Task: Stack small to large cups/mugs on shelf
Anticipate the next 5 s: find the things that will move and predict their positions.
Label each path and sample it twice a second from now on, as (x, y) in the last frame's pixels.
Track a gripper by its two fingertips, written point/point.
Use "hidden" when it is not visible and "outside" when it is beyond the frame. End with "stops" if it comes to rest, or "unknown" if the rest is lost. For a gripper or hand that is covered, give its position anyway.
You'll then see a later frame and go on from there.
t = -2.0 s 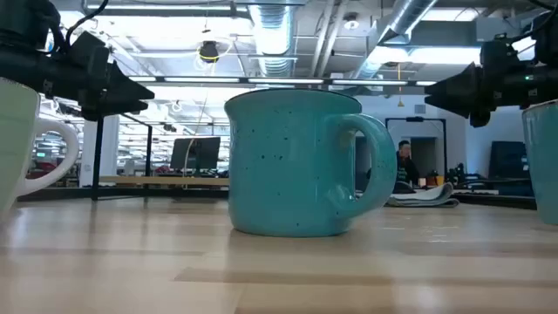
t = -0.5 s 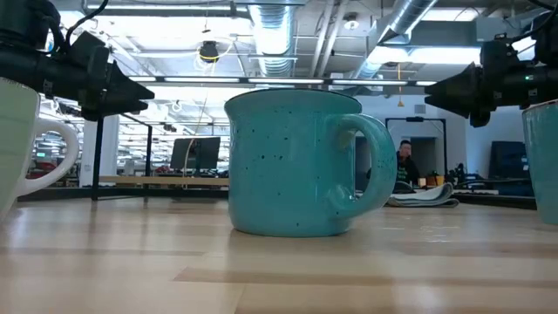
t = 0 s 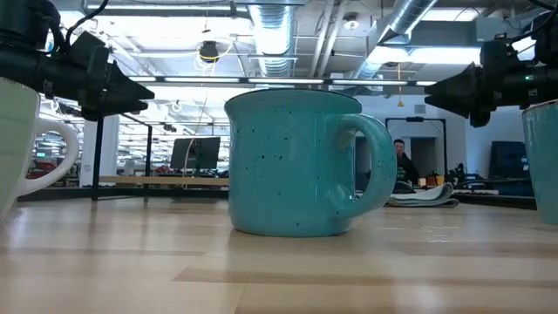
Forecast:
robot's right gripper: (425, 91)/(425, 100) (425, 91)/(425, 101) (425, 91)/(425, 100) (425, 92)/(425, 101) (426, 71)/(427, 83) (436, 25)/(434, 39) outside outside outside outside (460, 9)/(449, 40)

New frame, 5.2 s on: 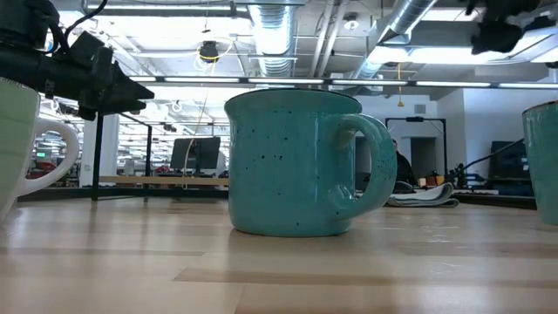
robot's right gripper: (485, 23)/(472, 56) (542, 42)/(508, 75) (548, 63)/(514, 86) outside/(530, 122) outside/(538, 138) outside/(525, 135) outside/(525, 135) outside/(528, 135) (556, 126)/(537, 134) (556, 130)/(551, 132) (552, 131)/(551, 131)

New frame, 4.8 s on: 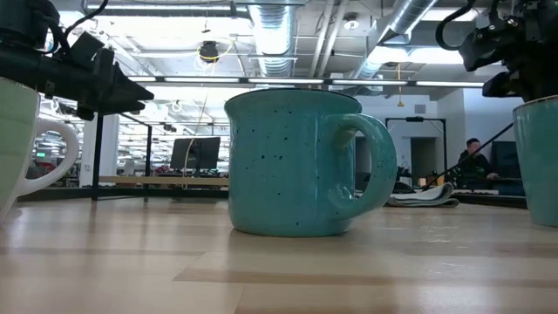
teal mug with white dots: (543, 161) (534, 159) (446, 116) (357, 73) (303, 72) hidden hidden hidden hidden hidden hidden
robot's left gripper: (145, 107)/(153, 99) (145, 107)/(153, 99) (145, 107)/(153, 99) (145, 107)/(153, 99) (144, 107)/(152, 102) (142, 109)/(152, 104) (141, 114)/(152, 110) stops
robot's right gripper: (553, 131)/(552, 131) (533, 127)/(533, 127) (441, 80)/(441, 81) (358, 57)/(358, 57) (307, 60)/(307, 60) (278, 89)/(278, 89) (268, 119)/(268, 119) (290, 126)/(290, 126) (283, 123)/(283, 123) (278, 121)/(278, 121) (278, 121)/(278, 121)

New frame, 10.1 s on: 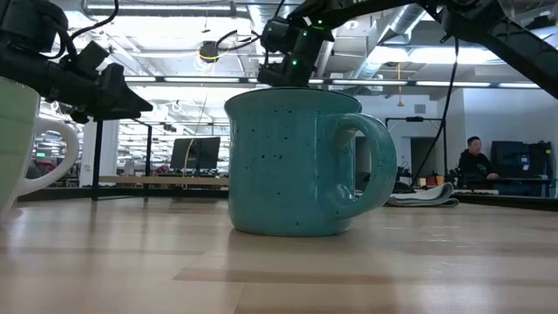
robot's right gripper: (276, 126)/(280, 127) (277, 132)/(280, 133) (279, 132)/(279, 132) (277, 131)/(277, 131) (283, 133)/(283, 133) (287, 133)/(287, 133) (289, 133)/(289, 133) (288, 132)/(288, 132) (283, 131)/(290, 133) stops

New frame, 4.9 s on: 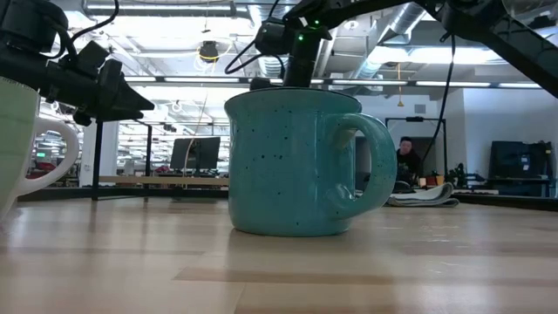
robot's left gripper: (143, 117)/(153, 110) (143, 117)/(153, 110) (143, 117)/(153, 110) (143, 118)/(154, 108) (143, 118)/(154, 108) (150, 108)/(158, 94) (154, 101)/(159, 85) (155, 89)/(160, 72) (154, 46)/(154, 26) (126, 30)/(123, 5) (114, 54)/(110, 27)
robot's right gripper: (279, 130)/(293, 132) (277, 123)/(290, 125) (277, 73)/(288, 75) outside/(274, 2) outside outside (335, 6)/(336, 15) (353, 44)/(355, 54) (344, 61)/(348, 70) (345, 68)/(349, 76) (347, 78)/(352, 84)

